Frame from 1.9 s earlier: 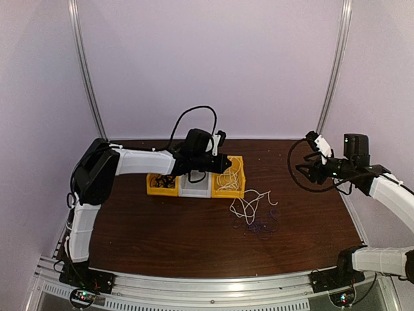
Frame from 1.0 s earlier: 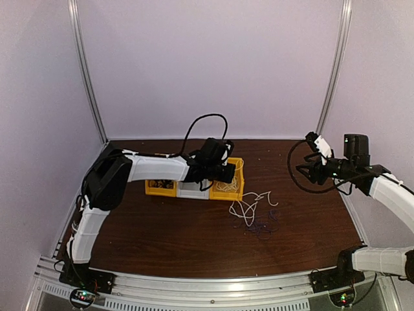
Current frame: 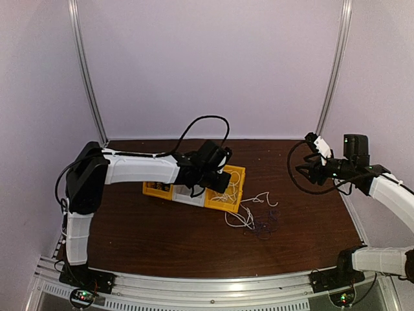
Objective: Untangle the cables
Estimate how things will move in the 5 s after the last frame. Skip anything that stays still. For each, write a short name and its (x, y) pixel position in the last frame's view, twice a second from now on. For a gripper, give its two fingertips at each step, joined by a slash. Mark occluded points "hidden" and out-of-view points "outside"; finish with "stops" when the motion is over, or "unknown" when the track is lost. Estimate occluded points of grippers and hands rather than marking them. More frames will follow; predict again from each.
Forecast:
white cable: (249, 211) (249, 211) (249, 211) (249, 211) (249, 211) (249, 211) (249, 211) (249, 211) (249, 211) (248, 210) (248, 190)
robot's left gripper: (224, 182)/(224, 182) (226, 187)/(226, 187) (225, 185)/(227, 186) (222, 181)/(228, 184) (213, 171)/(225, 176) (199, 164)/(212, 170) (167, 153)/(181, 158) (159, 150)/(173, 155) (159, 148)/(173, 153) (161, 149)/(174, 154) (191, 157)/(199, 167)
robot's right gripper: (296, 168)/(304, 159) (296, 168)/(304, 159) (296, 169)/(304, 160) (296, 169)/(304, 160) (296, 169)/(304, 160) (295, 171)/(302, 162) (278, 177)/(281, 167) (258, 207)/(259, 195) (257, 207)/(258, 197) (255, 197)/(255, 197) (263, 155)/(263, 155)

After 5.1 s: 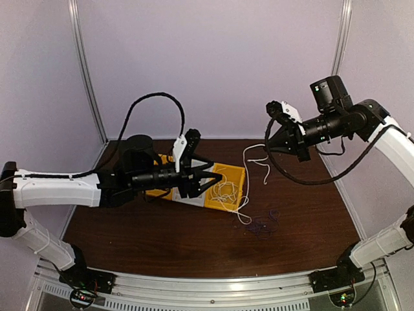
white cable: (248, 183) (252, 178) (253, 175) (250, 179) (248, 178) (252, 157) (258, 159) (277, 150) (296, 120) (267, 115) (252, 105)
robot's left gripper: (212, 163)/(221, 176) (240, 177)/(248, 185) (238, 191)/(247, 198) (228, 204)/(233, 206) (219, 206)/(220, 206) (209, 187)/(209, 187) (200, 209)/(202, 210) (198, 215)/(198, 215) (192, 211)/(196, 212) (153, 160)/(164, 163) (135, 161)/(146, 164)
robot's right gripper: (265, 149)/(265, 149) (266, 140)/(266, 140) (271, 138)/(271, 138) (271, 141)/(271, 141) (275, 136)/(275, 136) (300, 120)/(300, 120) (307, 105)/(307, 105) (310, 97)/(310, 97) (314, 55)/(314, 55) (288, 43)/(288, 43) (267, 40)/(267, 40)

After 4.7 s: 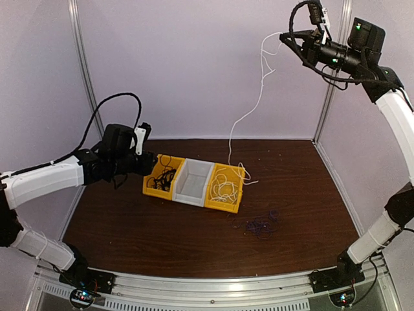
white cable: (255, 107) (250, 105) (245, 106) (241, 111) (231, 113) (225, 125) (227, 130) (234, 112) (225, 128) (230, 137) (233, 160)
robot's left gripper: (145, 157)/(157, 160) (135, 161)/(147, 164) (135, 161)/(147, 164) (136, 162)/(147, 164) stops
robot's right gripper: (282, 37)/(282, 37) (266, 36)/(266, 36) (268, 26)/(268, 26) (258, 29)/(258, 29) (253, 24)/(253, 24) (237, 59)/(237, 59) (243, 58)/(243, 58) (251, 28)/(251, 28) (240, 58)/(240, 58) (255, 64)/(255, 64) (245, 122)/(245, 122)

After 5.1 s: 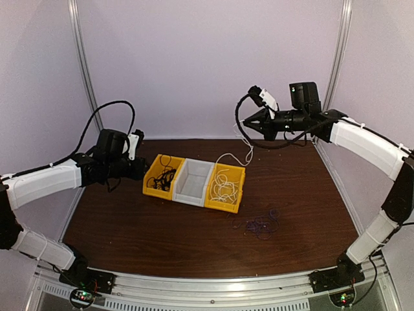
white cable: (233, 165) (228, 174) (226, 184) stops
robot's left gripper: (138, 163)/(149, 166) (138, 163)/(149, 166) (138, 162)/(149, 165) (138, 162)/(149, 165) (138, 162)/(149, 165) (139, 163)/(150, 166) (156, 165)/(166, 170) (194, 182)/(202, 191) stops
robot's right gripper: (245, 123)/(245, 123) (232, 145)/(232, 145) (228, 161)/(228, 161) (231, 176)/(231, 176) (225, 186)/(225, 186) (233, 173)/(237, 165) (270, 192)/(273, 184) (284, 211)/(286, 203) (281, 219)/(281, 208) (280, 218)/(279, 210) (277, 214)/(277, 214)

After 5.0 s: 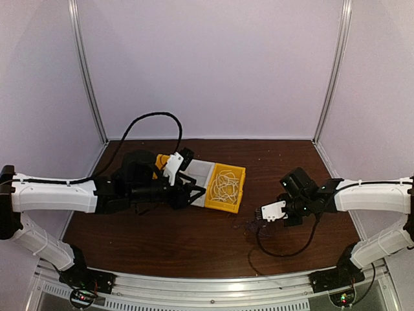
purple cable: (260, 224) (255, 210) (250, 197) (255, 173) (265, 144) (266, 144) (262, 147) (260, 149) (249, 171) (217, 227) (188, 237)
thin dark cable: (256, 227) (252, 221) (249, 216) (246, 217) (260, 216) (263, 222) (249, 224) (247, 224) (231, 222) (182, 209) (159, 219)
robot's left gripper: (196, 182)/(205, 191) (225, 187)/(233, 198) (248, 187)/(252, 192) (238, 208)/(239, 210) (218, 226)/(218, 227) (223, 204)/(230, 213) (253, 186)/(260, 197) (270, 177)/(272, 183) (249, 191)/(249, 191) (178, 202)/(178, 202) (157, 209)/(157, 209)
robot's right gripper: (276, 214)/(276, 214) (256, 176)/(256, 176) (255, 165)/(255, 165) (274, 115)/(274, 115) (292, 81)/(292, 81) (286, 88)/(286, 88) (281, 92)/(281, 92) (278, 97)/(278, 97) (277, 125)/(276, 122) (250, 231)/(246, 218) (207, 240)/(202, 227)

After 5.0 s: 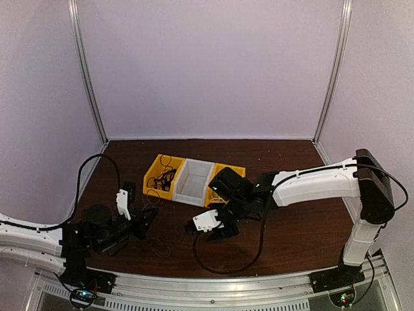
purple cable: (188, 237) (183, 239) (178, 241) (191, 240) (258, 216) (266, 212) (272, 209) stops
thin dark cable: (158, 219) (153, 216) (148, 214) (152, 207) (136, 157) (159, 151) (184, 147) (188, 152) (194, 151) (196, 162) (195, 172)
robot's left gripper: (157, 209)/(157, 209) (152, 208)/(152, 208) (147, 206)/(147, 206) (144, 191)/(144, 191) (113, 128)/(113, 128) (145, 115)/(145, 115) (183, 125)/(183, 125) (197, 139)/(197, 139) (203, 134)/(203, 134) (204, 150)/(204, 150) (195, 171)/(195, 171)
robot's right gripper: (207, 240)/(202, 227) (182, 246)/(176, 236) (179, 241)/(177, 236) (197, 238)/(197, 238) (270, 217)/(270, 217) (289, 211)/(289, 208) (283, 190)/(286, 178) stops

